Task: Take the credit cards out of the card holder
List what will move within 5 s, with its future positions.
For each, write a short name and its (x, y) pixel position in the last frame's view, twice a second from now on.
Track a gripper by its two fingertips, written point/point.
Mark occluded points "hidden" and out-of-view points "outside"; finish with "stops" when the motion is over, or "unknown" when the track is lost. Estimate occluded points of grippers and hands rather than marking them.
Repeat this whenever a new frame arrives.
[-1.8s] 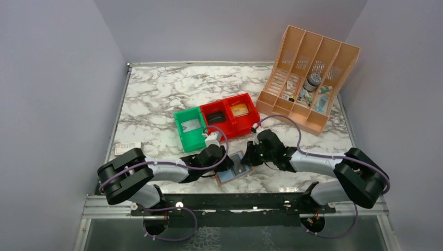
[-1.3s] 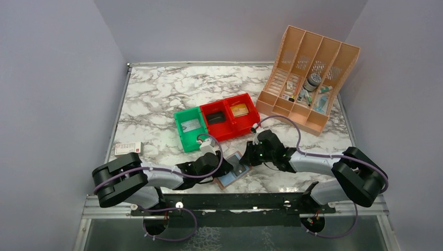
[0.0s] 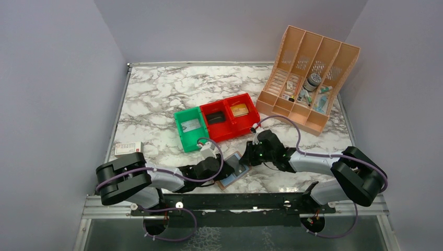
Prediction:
black credit card: (236, 165) (235, 165) (234, 165) (233, 166) (232, 166) (230, 167) (229, 168) (227, 168) (224, 168) (226, 168) (232, 170)
robot's left gripper: (232, 169)/(234, 169) (233, 168)/(233, 168) (231, 169)/(231, 169) (228, 170)/(228, 170) (227, 170)/(227, 170) (224, 171)/(228, 170) (227, 169)/(228, 169) (226, 169)/(226, 169) (222, 170)/(222, 170) (223, 170)/(223, 170) (230, 171)/(230, 171)
robot's right gripper: (240, 162)/(242, 161) (240, 162)/(241, 162) (240, 161)/(242, 161) (242, 162)/(244, 162) (234, 161)/(237, 160) (233, 162)/(236, 161) (233, 162)/(236, 161) (237, 159)/(240, 159) (238, 156)/(246, 153) (236, 165)/(243, 160) (236, 168)/(240, 164)

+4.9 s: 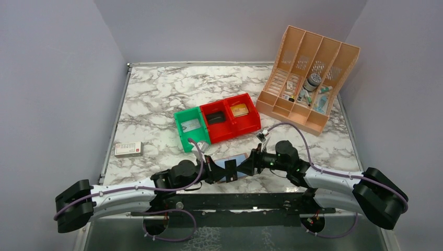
black credit card: (231, 170) (233, 170) (234, 170) (236, 166) (241, 152) (242, 130) (229, 119) (216, 117) stops
robot's left gripper: (229, 171)/(229, 171) (231, 171)/(231, 171) (232, 170)/(232, 170) (229, 168)/(235, 171) (216, 157)/(233, 160) (186, 127)/(206, 123) (175, 140)/(194, 135) (178, 142)/(197, 138) stops
robot's right gripper: (236, 168)/(240, 164) (235, 169)/(237, 167) (238, 170)/(238, 169) (239, 170)/(239, 169) (244, 155)/(245, 154) (246, 133)/(247, 132) (231, 116)/(232, 116) (222, 117)/(223, 116) (216, 114)/(216, 113) stops

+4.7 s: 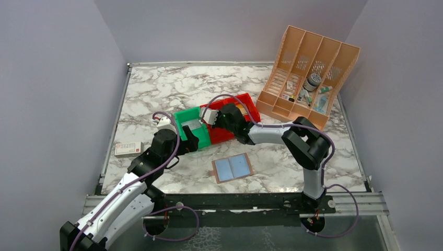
robot's left gripper: (179, 142)/(197, 138) (180, 143)/(199, 140) (181, 143)/(199, 140) (181, 142)/(199, 139) (181, 143)/(199, 140) (182, 144)/(200, 141) (203, 150)/(216, 149) (216, 166)/(229, 168) (217, 168)/(228, 169) (221, 169)/(227, 169) (223, 168)/(226, 169)
robot's right gripper: (217, 114)/(218, 112) (217, 116)/(218, 113) (210, 115)/(211, 114) (217, 130)/(217, 130) (216, 123)/(217, 122) (217, 121)/(218, 120) (227, 126)/(234, 123) (244, 157)/(250, 155) (244, 163)/(248, 162) (242, 165)/(243, 164) (236, 167)/(237, 167)

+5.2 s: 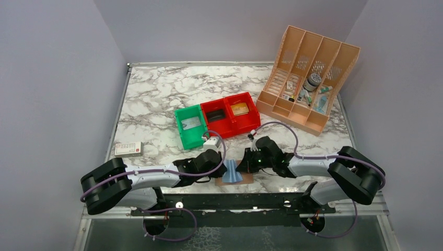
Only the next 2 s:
robot's left gripper: (225, 168)/(226, 169) (224, 167)/(227, 167) (211, 152)/(229, 155) (181, 123)/(203, 123) (176, 118)/(199, 119)
robot's right gripper: (236, 169)/(237, 169) (242, 163)/(244, 163) (249, 139)/(260, 138) (267, 106)/(282, 107) (265, 95)/(285, 91)

